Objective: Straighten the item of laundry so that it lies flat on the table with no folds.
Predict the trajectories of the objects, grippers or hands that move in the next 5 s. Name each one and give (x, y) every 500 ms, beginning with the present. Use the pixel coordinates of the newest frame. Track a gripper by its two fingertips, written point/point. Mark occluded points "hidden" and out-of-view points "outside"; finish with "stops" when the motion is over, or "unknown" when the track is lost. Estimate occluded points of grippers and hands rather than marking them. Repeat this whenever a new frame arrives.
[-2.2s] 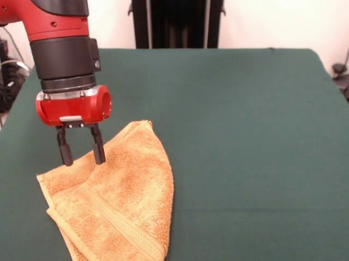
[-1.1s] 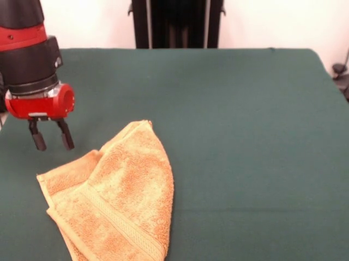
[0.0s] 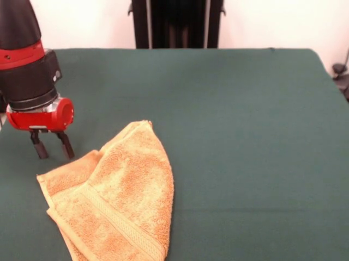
orange towel: (116, 197) (116, 197) (116, 197) (116, 197) (115, 197) (109, 196) (97, 194) stops
robot gripper: (44, 157)/(71, 157) (54, 161)/(82, 161) (53, 167)/(82, 166) (55, 187)/(87, 187) (99, 216)/(131, 216) (92, 213)/(120, 214) (63, 201)/(89, 203) (59, 201)/(85, 203) (56, 199)/(82, 201) (39, 190)/(62, 192) (22, 189)/(44, 191)

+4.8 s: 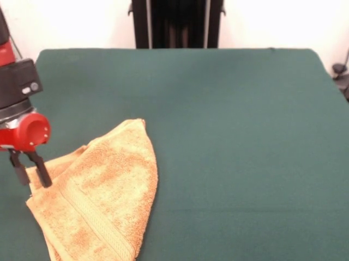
robot gripper: (26, 183)/(47, 185) (19, 195)/(40, 198) (16, 202)/(37, 205) (15, 204)/(36, 207) (14, 205)/(34, 209) (14, 206)/(34, 209) (14, 207)/(34, 210) (12, 209)/(33, 212) (13, 211)/(31, 214) (20, 218)/(29, 219) (23, 220)/(29, 221)

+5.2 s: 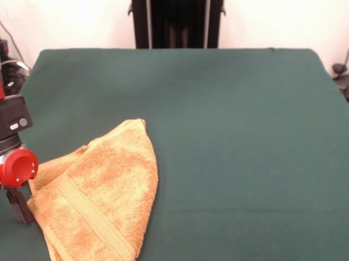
orange towel: (97, 194) (98, 193) (102, 191) (104, 190) (104, 190) (106, 190) (107, 190) (106, 190) stops
robot gripper: (23, 221)/(29, 222) (29, 219)/(35, 220) (46, 212)/(52, 212) (51, 208)/(57, 208) (53, 208)/(59, 208) (52, 208)/(64, 208) (50, 207)/(71, 207) (48, 200)/(69, 199) (39, 191)/(59, 189) (32, 186)/(51, 184) (38, 188)/(57, 186)

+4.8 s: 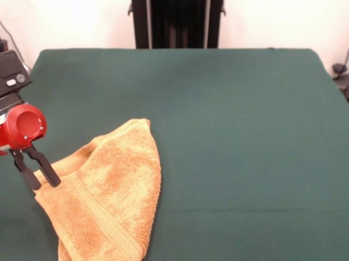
robot gripper: (37, 188)/(56, 185) (41, 190)/(60, 187) (54, 207)/(72, 205) (48, 218)/(63, 217) (44, 222)/(59, 221) (43, 223)/(58, 222) (43, 223)/(57, 222) (44, 224)/(57, 222) (54, 225)/(59, 223) (55, 225)/(59, 223) (53, 212)/(58, 210)

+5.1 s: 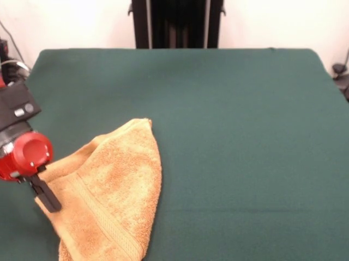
orange towel: (104, 191) (104, 191) (104, 191) (102, 192) (99, 193) stops
robot gripper: (53, 210)/(58, 208) (56, 183)/(62, 180) (74, 178)/(80, 175) (87, 199)/(93, 197) (89, 211)/(95, 209) (88, 212)/(95, 209) (88, 212)/(95, 209) (88, 211)/(96, 208) (87, 211)/(97, 207) (87, 211)/(106, 204) (87, 211)/(108, 203)

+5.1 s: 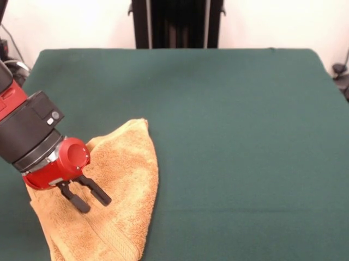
orange towel: (98, 194) (95, 192) (70, 186) stops
robot gripper: (87, 210)/(109, 203) (83, 208)/(104, 200) (56, 196)/(74, 188) (20, 179)/(37, 173) (6, 183)/(23, 177) (6, 199)/(22, 194) (11, 214)/(26, 210) (11, 215)/(25, 210) (13, 217)/(22, 214) (15, 219)/(20, 217) (15, 219)/(20, 217)

